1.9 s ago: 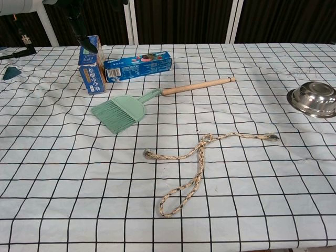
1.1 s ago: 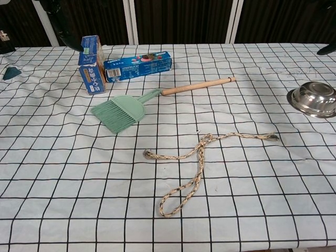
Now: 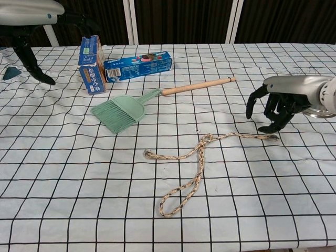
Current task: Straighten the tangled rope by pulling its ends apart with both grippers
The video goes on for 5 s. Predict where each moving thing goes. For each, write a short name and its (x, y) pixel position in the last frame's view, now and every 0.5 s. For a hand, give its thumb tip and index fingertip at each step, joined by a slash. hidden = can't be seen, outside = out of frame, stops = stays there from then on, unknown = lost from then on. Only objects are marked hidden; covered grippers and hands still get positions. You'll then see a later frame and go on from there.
left robot hand: (54, 83)/(99, 30) (59, 98)/(104, 45) (60, 101)/(104, 51) (62, 104)/(106, 55) (68, 110)/(108, 73) (103, 139)/(128, 116) (140, 150)/(159, 128) (149, 151)/(163, 132) (152, 162)/(167, 143) (158, 161)/(166, 149) (159, 158)/(163, 151)
right robot hand: (258, 130)/(248, 118) (262, 135)/(257, 125) (260, 140)/(258, 134) (261, 139)/(260, 134) (260, 137)/(261, 133) (260, 137)/(261, 133) (261, 137)/(263, 133) (261, 137)/(262, 133) (261, 137)/(262, 133) (263, 135)/(264, 132) (264, 135)/(265, 131)

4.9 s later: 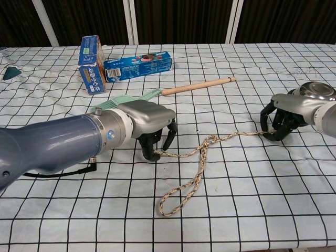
beige braided rope: (202, 162) (202, 162) (202, 162) (203, 162) (203, 161) (203, 161) (204, 161) (203, 155) (207, 128) (198, 128) (193, 122)
left robot hand: (159, 158)/(164, 150) (159, 160)/(162, 152) (159, 157)/(163, 151) (160, 156)/(163, 150) (159, 156)/(163, 150) (160, 155)/(162, 149) (160, 153)/(162, 148) (159, 144)/(161, 139) (128, 109)/(131, 104) (71, 94)/(74, 90) (32, 94)/(34, 91)
right robot hand: (264, 135)/(265, 131) (265, 135)/(266, 131) (265, 135)/(267, 131) (265, 135)/(266, 131) (266, 135)/(267, 131) (267, 135)/(268, 131) (267, 134)/(268, 130) (271, 130)/(272, 126) (301, 119)/(303, 115) outside outside

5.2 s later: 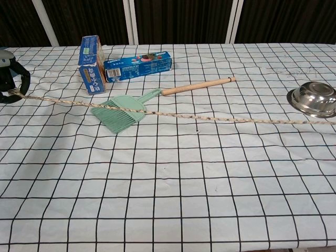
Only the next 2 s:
beige braided rope: (192, 117) (193, 125) (215, 142) stops
left robot hand: (20, 98)/(22, 94) (22, 121)/(24, 118) (24, 136)/(28, 133) (14, 124)/(40, 92) outside

